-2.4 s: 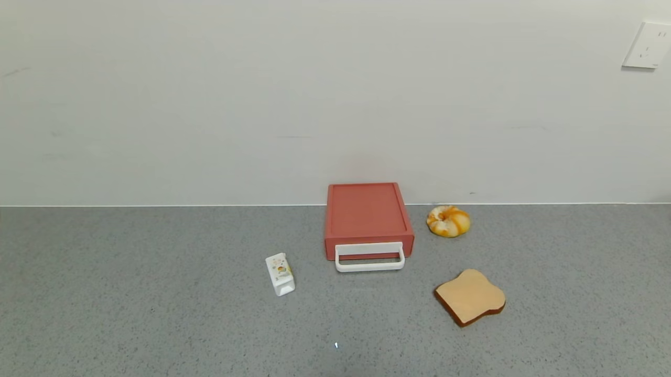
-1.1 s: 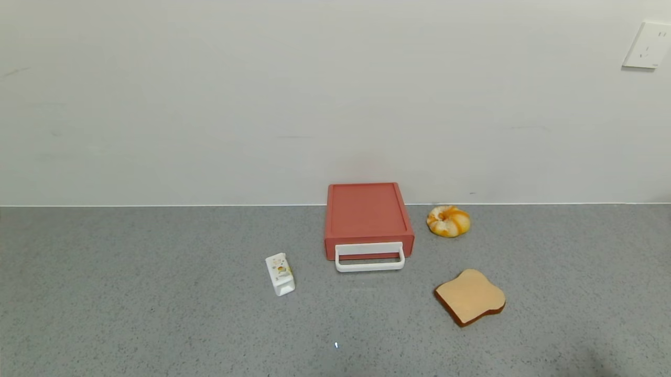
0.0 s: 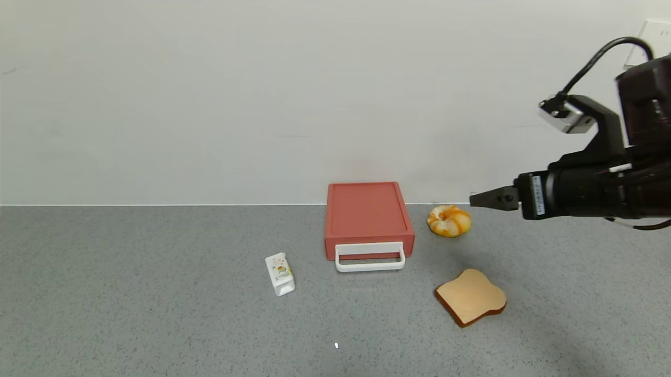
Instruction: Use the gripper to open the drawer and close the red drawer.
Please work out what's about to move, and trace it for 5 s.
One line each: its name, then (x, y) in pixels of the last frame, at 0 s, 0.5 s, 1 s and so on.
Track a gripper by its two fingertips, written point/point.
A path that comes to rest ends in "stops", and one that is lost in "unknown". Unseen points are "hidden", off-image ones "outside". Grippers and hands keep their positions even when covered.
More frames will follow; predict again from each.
robot's right gripper: (474, 200)/(524, 193) (405, 225)/(455, 217) (376, 243)/(429, 236) (351, 267)/(400, 249) (362, 297)/(393, 258) (347, 301)/(372, 261) (341, 293)/(365, 258) (343, 294)/(366, 260) (335, 289)/(359, 256) (330, 292)/(354, 259) (332, 295)/(355, 261)

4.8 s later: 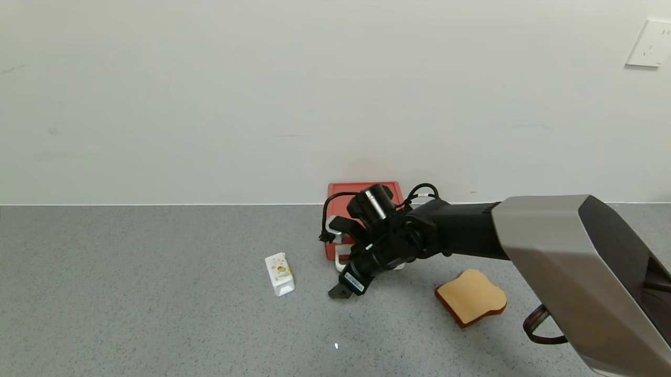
red drawer with white handle: (369, 229) (370, 231) (371, 237) (372, 244) (373, 254) (374, 265) (375, 274) (375, 282) (375, 289) stops
robot's right gripper: (331, 293)/(355, 260) (333, 301)/(356, 267) (334, 312)/(359, 277) (336, 324)/(362, 288) (339, 342)/(367, 305) (334, 360)/(366, 320) (331, 373)/(366, 331) outside/(362, 341) outside/(366, 347) outside/(371, 340) (367, 343)/(404, 298)

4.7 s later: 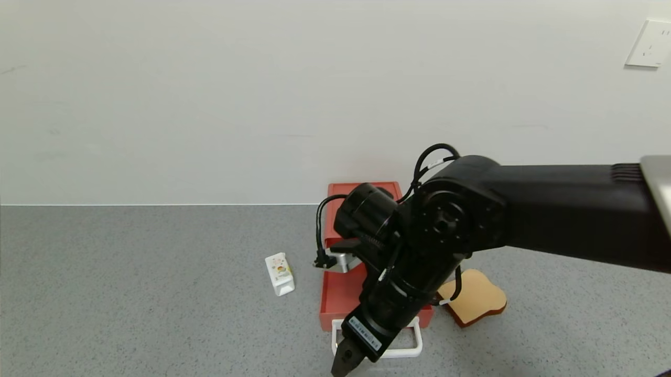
robot's right gripper: (337, 374)/(379, 328) (385, 330)/(419, 286) (436, 292)/(466, 259) (480, 257)/(506, 236) (491, 251)/(518, 234) (492, 252)/(519, 234) (486, 252)/(515, 238) (456, 273)/(503, 260) (417, 315)/(476, 306) (394, 341)/(454, 329) (384, 346)/(442, 336)

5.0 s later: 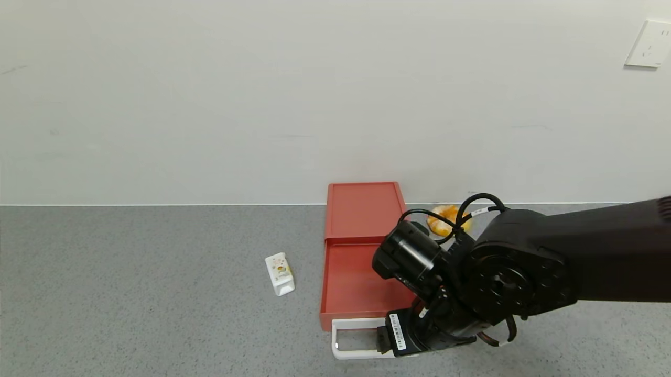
red drawer with white handle: (375, 290) (375, 290) (376, 289) (377, 287) (376, 284) (373, 279) (371, 272) (370, 265) (369, 258) (368, 250) (368, 244)
robot's right gripper: (384, 346)/(442, 336) (380, 331)/(434, 323) (377, 328)/(430, 321) (373, 319)/(425, 314) (370, 318)/(422, 312) (363, 311)/(414, 308) (361, 303)/(411, 301) (359, 292)/(408, 291) (357, 283)/(405, 284) (354, 273)/(401, 275) (355, 267)/(400, 269)

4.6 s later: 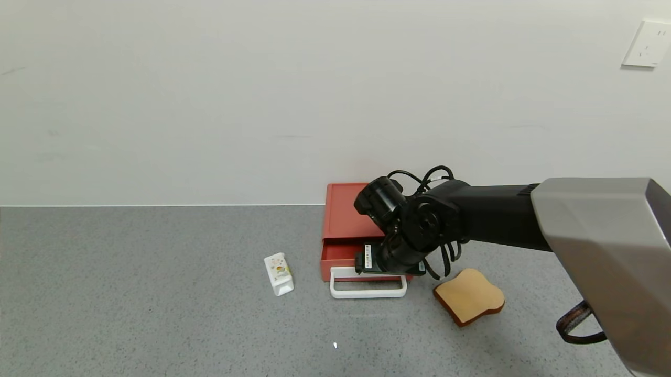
red drawer with white handle: (368, 248) (368, 243) (367, 238) (367, 234) stops
robot's right gripper: (354, 271)/(400, 273) (355, 264)/(400, 266) (352, 257)/(395, 259) (350, 251)/(393, 254) (351, 249)/(393, 250) (351, 249)/(394, 251) (351, 249)/(394, 250) (351, 248)/(393, 249) (351, 247)/(394, 248) (361, 239)/(408, 237) (386, 238)/(436, 226)

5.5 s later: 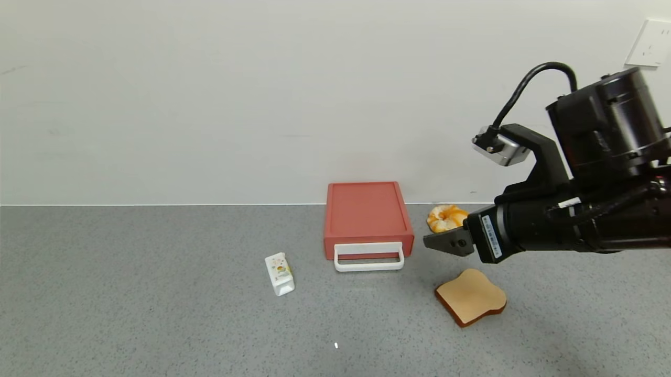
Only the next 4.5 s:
robot's right gripper: (423, 241)/(473, 221) (474, 252)/(524, 225) (567, 289)/(610, 249) outside outside outside outside outside outside outside

